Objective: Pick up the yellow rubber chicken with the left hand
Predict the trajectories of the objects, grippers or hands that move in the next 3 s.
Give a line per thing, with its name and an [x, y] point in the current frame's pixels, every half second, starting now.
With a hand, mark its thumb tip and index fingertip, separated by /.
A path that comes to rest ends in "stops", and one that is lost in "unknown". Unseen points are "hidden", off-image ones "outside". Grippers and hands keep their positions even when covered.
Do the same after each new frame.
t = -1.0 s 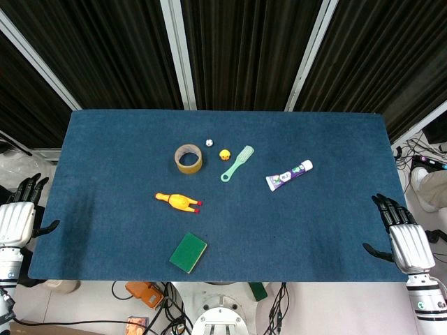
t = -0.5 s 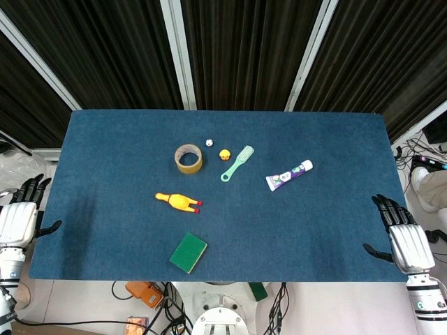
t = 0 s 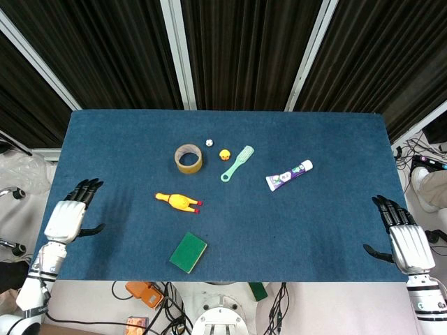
yellow rubber chicken: [180, 202] [180, 202] [180, 202] [180, 202] [178, 202] [170, 198] [163, 188]
left hand: [105, 225]/[103, 182] [148, 221]/[155, 188] [168, 218]/[178, 191] [178, 216]/[189, 195] [176, 212]/[187, 193] [171, 207]/[177, 193] [166, 195]/[168, 184]

